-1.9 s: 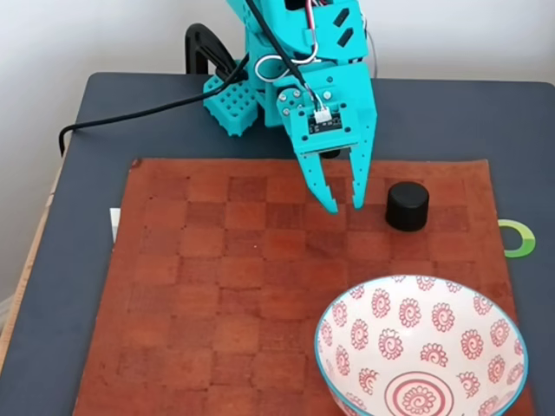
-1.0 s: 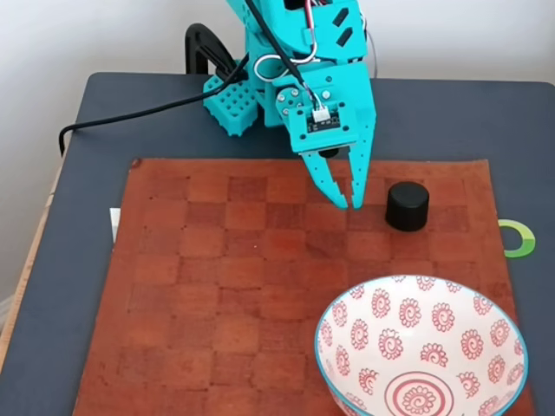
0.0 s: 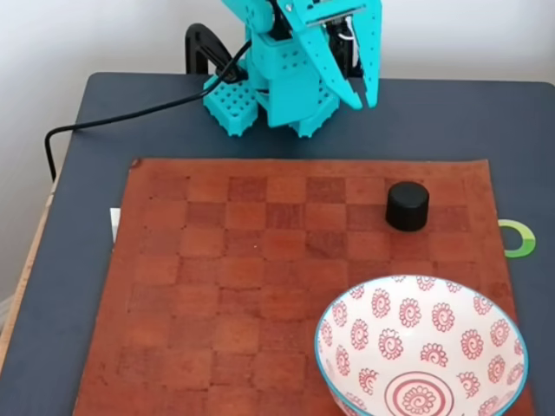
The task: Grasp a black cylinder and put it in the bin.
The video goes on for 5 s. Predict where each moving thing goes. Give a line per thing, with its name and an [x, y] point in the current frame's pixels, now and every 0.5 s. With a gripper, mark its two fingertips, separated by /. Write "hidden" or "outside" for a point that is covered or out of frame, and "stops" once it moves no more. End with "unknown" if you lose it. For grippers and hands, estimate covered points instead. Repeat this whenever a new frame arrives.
black cylinder: [408, 206] [408, 206] [408, 206] [408, 206] [408, 206] [408, 206] [408, 206] [408, 206] [412, 207] [425, 198] [425, 162]
gripper: [366, 114]/[366, 114] [372, 115]/[372, 115] [404, 144]/[403, 144] [465, 167]/[435, 172] [455, 184]/[397, 192] [437, 189]/[380, 195] [435, 198]/[378, 203] [431, 201]/[393, 204] [426, 211]/[395, 213] [443, 205]/[413, 207] [439, 150]/[408, 151]

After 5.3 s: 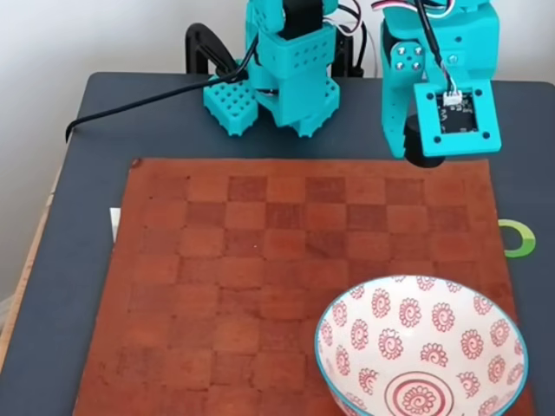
black cylinder: [425, 140] [399, 181] [406, 256] [422, 327] [421, 390] stops
gripper: [446, 147]/[417, 149] [423, 187]/[393, 190] [436, 271]/[405, 276] [447, 297]/[400, 306] [443, 298]/[392, 308] [435, 282]/[430, 282] [410, 228]/[410, 228] [390, 139]/[390, 139] [375, 148]/[375, 148] [358, 170]/[358, 170] [336, 176]/[336, 176]

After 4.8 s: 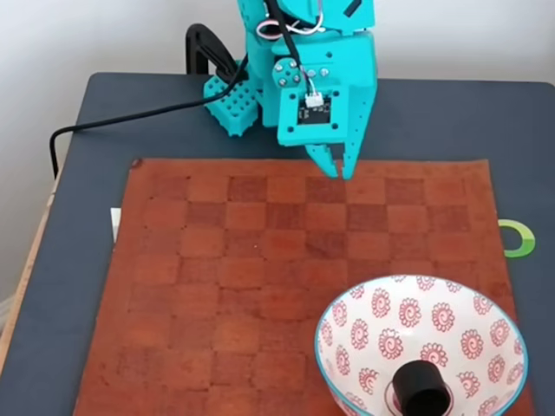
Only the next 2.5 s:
gripper: [343, 175]/[343, 175] [335, 178]/[335, 178] [336, 181]/[336, 181] [336, 199]/[336, 199] stops

